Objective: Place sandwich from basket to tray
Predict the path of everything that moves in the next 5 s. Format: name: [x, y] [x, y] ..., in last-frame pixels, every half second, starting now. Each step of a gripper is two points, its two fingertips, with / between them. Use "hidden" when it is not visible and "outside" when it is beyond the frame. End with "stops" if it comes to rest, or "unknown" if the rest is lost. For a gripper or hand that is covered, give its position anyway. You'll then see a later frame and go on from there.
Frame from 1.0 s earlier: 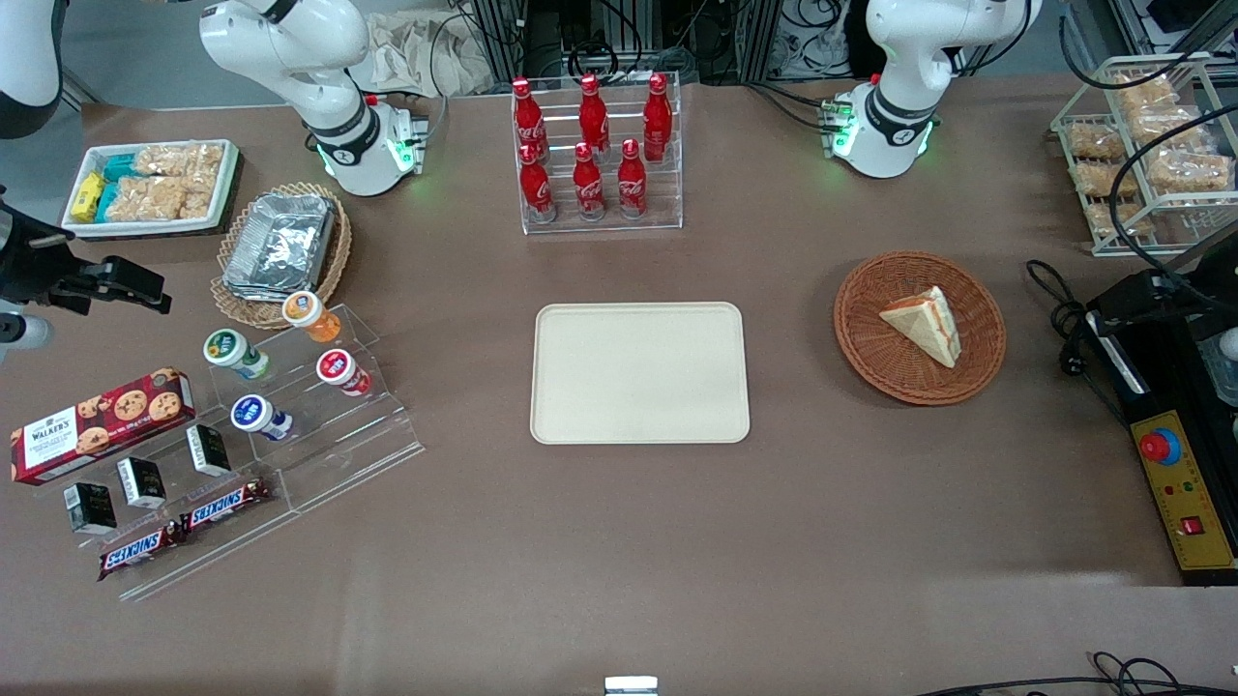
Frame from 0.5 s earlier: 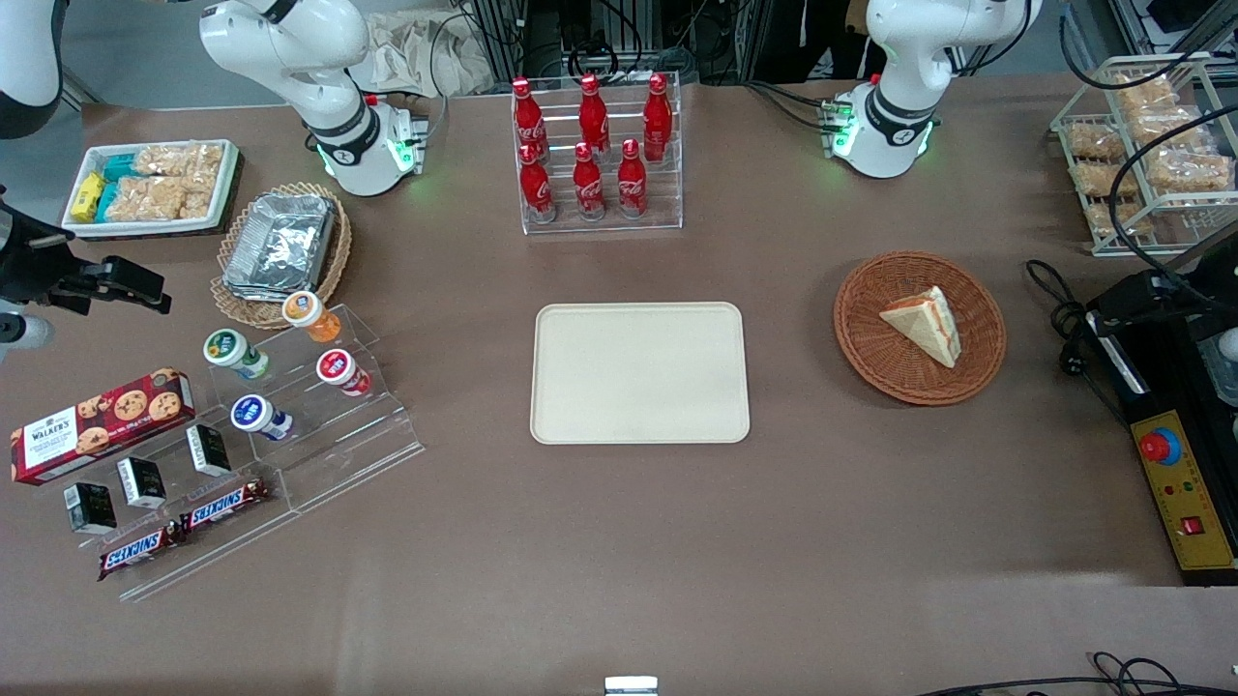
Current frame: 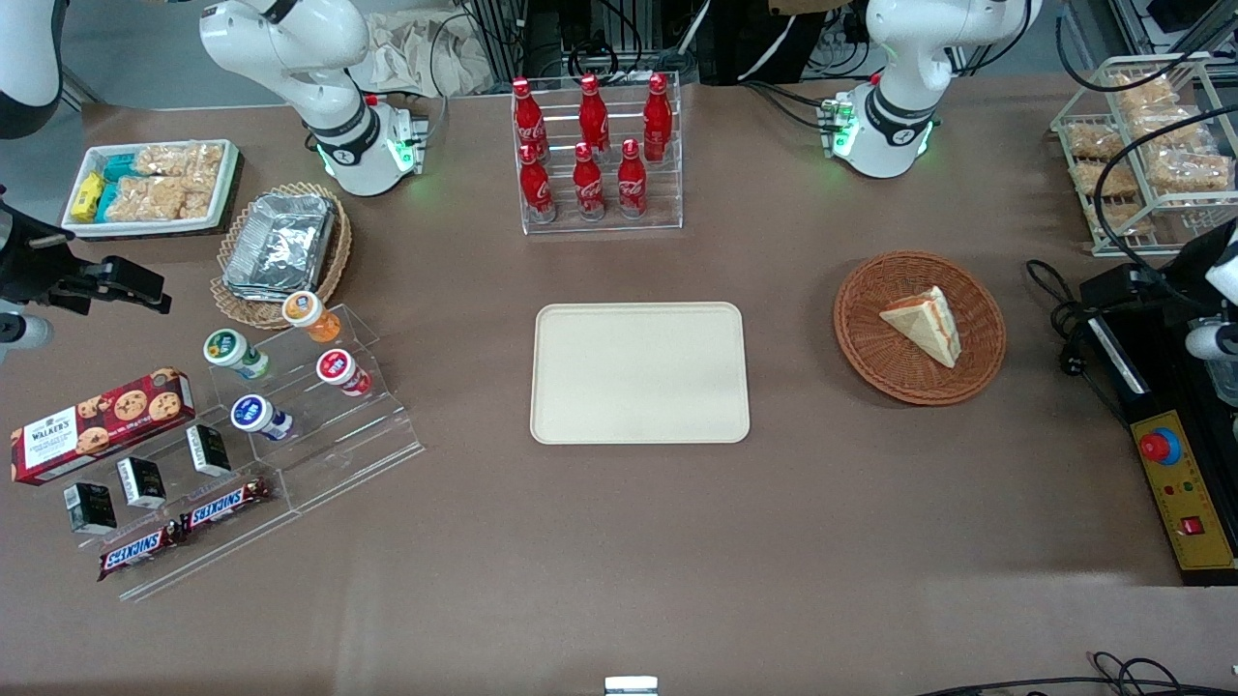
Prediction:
triangular sandwich: [925, 323] [925, 323] [925, 323] [925, 323] [925, 323] [925, 323] [925, 323] [921, 325] [923, 325] [959, 318] [941, 323]
gripper: [1079, 315]/[1157, 319] [1026, 292]/[1093, 290] [975, 288]/[1030, 278] [961, 295]/[1004, 280] [941, 318]/[975, 296] [926, 326]/[957, 298] [909, 334]/[939, 305] [906, 330]/[928, 306] [910, 326]/[919, 314] [943, 312]/[955, 300] [991, 314]/[1006, 303]

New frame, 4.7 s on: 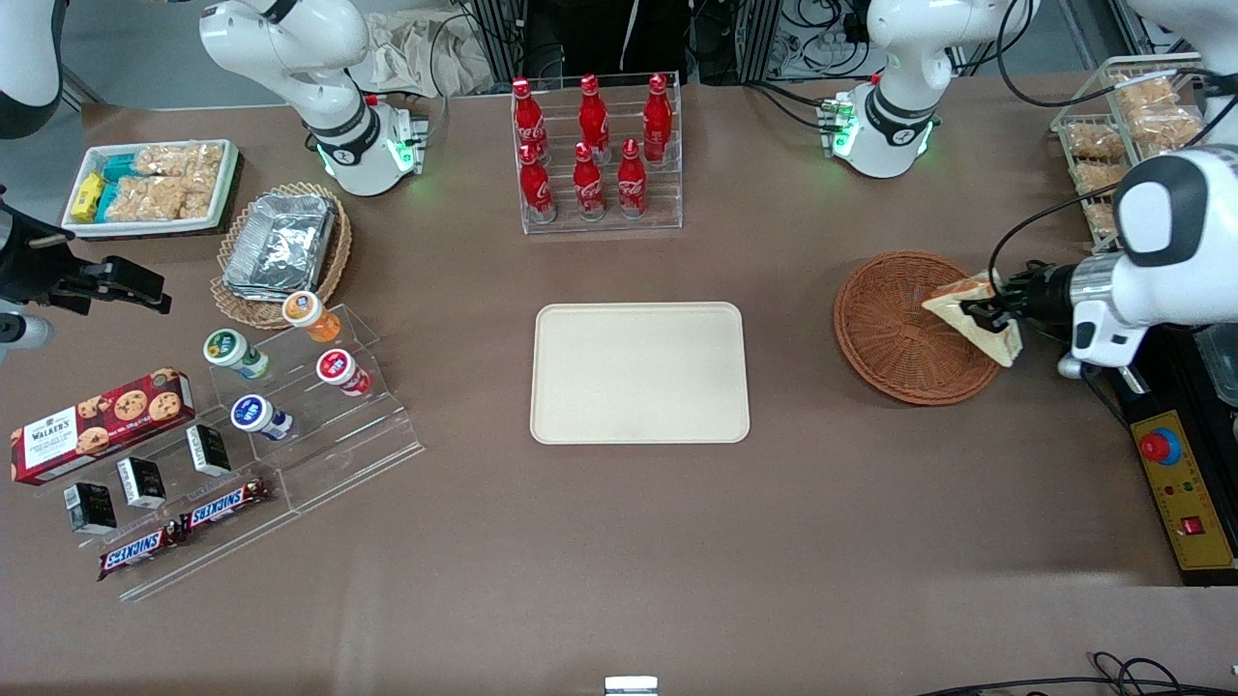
triangular sandwich: [977, 315] [922, 327] [867, 338] [812, 350] [768, 365] hidden hidden hidden hidden hidden [720, 369]
gripper: [964, 309]/[978, 298] [977, 316]/[993, 306] [873, 317]/[893, 311] [798, 336]/[818, 333] [751, 352]/[770, 350] [724, 349]/[743, 349] [717, 350]/[735, 350] [704, 353]/[742, 354] [715, 364]/[767, 363] [809, 372]/[869, 366] [919, 358]/[988, 361]

